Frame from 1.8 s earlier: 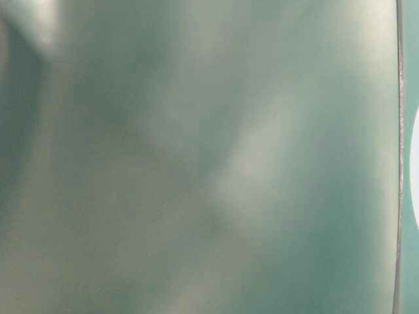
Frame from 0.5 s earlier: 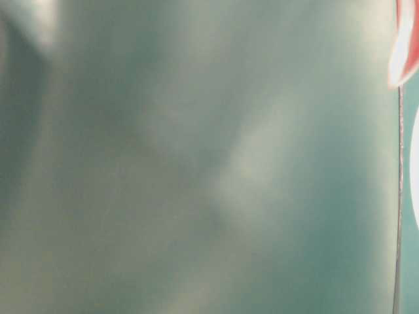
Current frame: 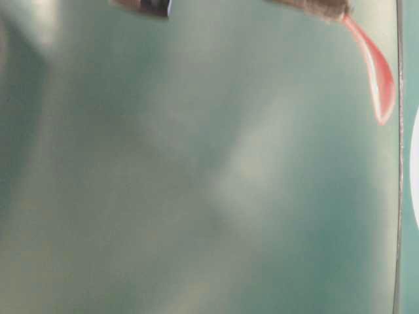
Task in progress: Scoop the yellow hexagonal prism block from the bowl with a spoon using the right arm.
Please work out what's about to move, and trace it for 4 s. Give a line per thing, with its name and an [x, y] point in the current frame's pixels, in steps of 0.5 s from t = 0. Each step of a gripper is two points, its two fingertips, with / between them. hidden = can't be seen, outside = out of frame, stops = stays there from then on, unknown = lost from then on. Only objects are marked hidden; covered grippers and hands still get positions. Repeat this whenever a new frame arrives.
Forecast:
red plastic spoon: [376, 69] [392, 73] [392, 73] [392, 72] [390, 85] [389, 101] [388, 117] [337, 162] [295, 165]
yellow hexagonal prism block: hidden hidden hidden hidden hidden hidden hidden [320, 206] [291, 189]
black robot gripper: [343, 17]/[349, 11] [372, 60]/[375, 54] [394, 72]/[395, 66] [414, 82]/[415, 77] [418, 99]/[418, 94] [418, 117]/[418, 112] [418, 136]/[418, 130] [332, 131]/[339, 126] [280, 121]/[289, 115]

